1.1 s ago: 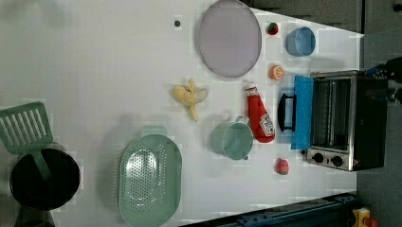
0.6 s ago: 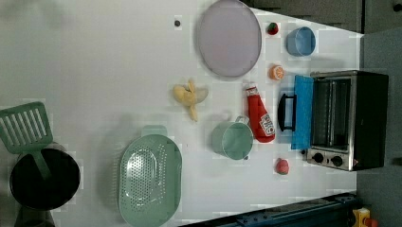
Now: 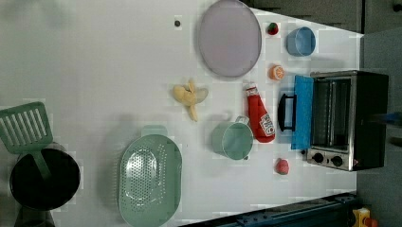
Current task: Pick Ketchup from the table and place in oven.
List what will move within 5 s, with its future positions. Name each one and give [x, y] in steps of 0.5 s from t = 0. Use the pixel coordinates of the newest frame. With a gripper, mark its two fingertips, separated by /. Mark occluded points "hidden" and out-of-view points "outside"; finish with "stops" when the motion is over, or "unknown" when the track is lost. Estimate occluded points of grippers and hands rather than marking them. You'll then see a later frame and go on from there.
red ketchup bottle: [259, 115] [259, 115] [259, 115] [259, 113] [258, 109] [280, 102] [313, 93] [340, 87] [329, 105] [323, 112] [323, 111]
black robot gripper: [364, 117]/[371, 119] [301, 127]/[314, 126] [277, 122]/[293, 122] [265, 121]/[282, 121] [254, 128]/[270, 127] [271, 125]/[287, 125] [300, 118]/[317, 119] [325, 113]/[343, 116] [313, 121]/[330, 122] [307, 123]/[324, 123] [306, 119]/[324, 121]

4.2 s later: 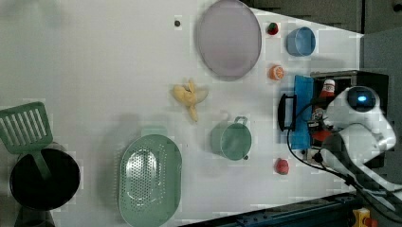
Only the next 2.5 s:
black robot gripper: [308, 125]/[324, 125] [306, 121]/[324, 122] [305, 117]/[324, 119] [303, 113]/[324, 117] [321, 99]/[337, 115] [335, 87]/[349, 113]

